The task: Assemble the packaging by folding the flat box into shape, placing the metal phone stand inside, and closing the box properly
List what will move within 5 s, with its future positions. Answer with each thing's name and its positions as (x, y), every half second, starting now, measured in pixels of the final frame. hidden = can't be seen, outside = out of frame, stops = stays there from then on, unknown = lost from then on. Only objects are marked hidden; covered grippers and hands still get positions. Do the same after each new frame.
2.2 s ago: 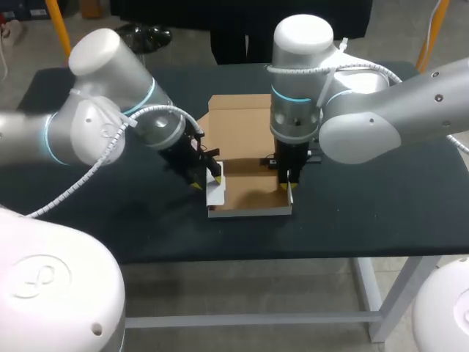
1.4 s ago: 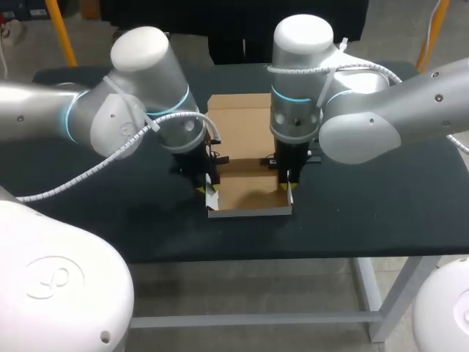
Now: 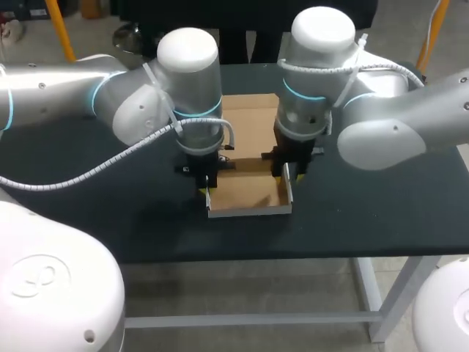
robot's left gripper: (207, 188) (208, 188) (206, 189) (203, 188) (199, 187) stops
robot's right gripper: (290, 177) (296, 173) (316, 169) (320, 172) (345, 177) (351, 180) (351, 181) stops

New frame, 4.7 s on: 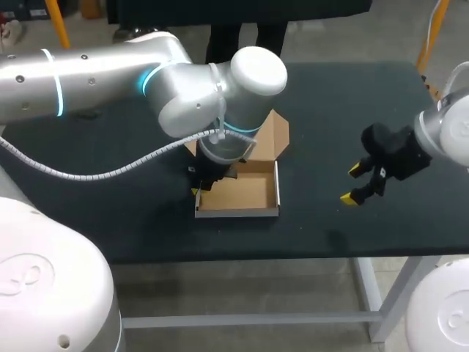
robot's left gripper: (197, 189) (197, 188) (198, 188) (200, 185) (194, 183) (178, 186) (163, 192) (151, 183) (140, 175) (128, 168) (119, 164)
robot's right gripper: (352, 185) (352, 185) (352, 185) (352, 185) (352, 185) (353, 184) (356, 186) (374, 188) (389, 177) (395, 170) (404, 165)

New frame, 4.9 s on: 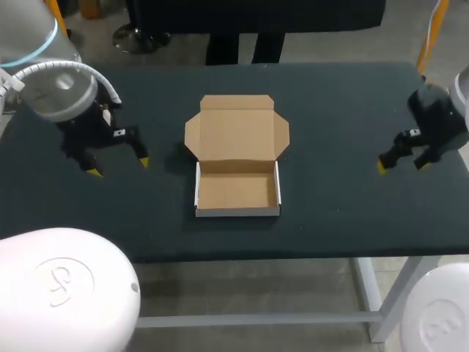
robot's left gripper: (120, 164) (114, 165) (109, 166) (110, 171) (110, 174) (105, 174) (96, 172) (92, 169) stops

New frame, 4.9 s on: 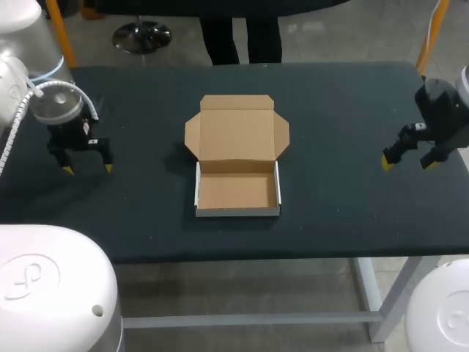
robot's left gripper: (89, 167) (88, 160) (84, 157) (85, 153) (88, 147) (88, 140) (87, 132) (87, 127) (84, 122) (86, 120) (88, 117)

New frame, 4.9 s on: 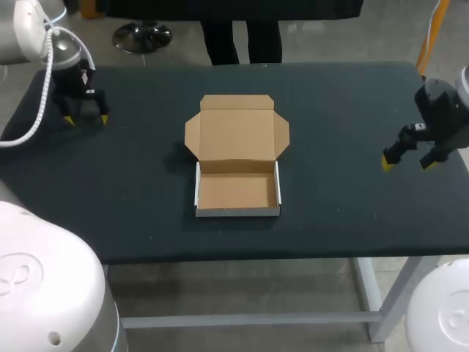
dark metal phone stand: (91, 108) (91, 108) (91, 108) (91, 108) (91, 108) (91, 108) (91, 108) (89, 106) (88, 107) (88, 111) (87, 117)
robot's left gripper: (87, 118) (89, 116) (90, 113) (90, 112) (91, 110) (91, 108) (92, 107) (90, 106) (89, 105) (90, 111) (88, 119)
robot's right gripper: (408, 164) (408, 164) (408, 164) (408, 164) (408, 164) (408, 164) (408, 164) (408, 164) (401, 154) (384, 161) (376, 169)

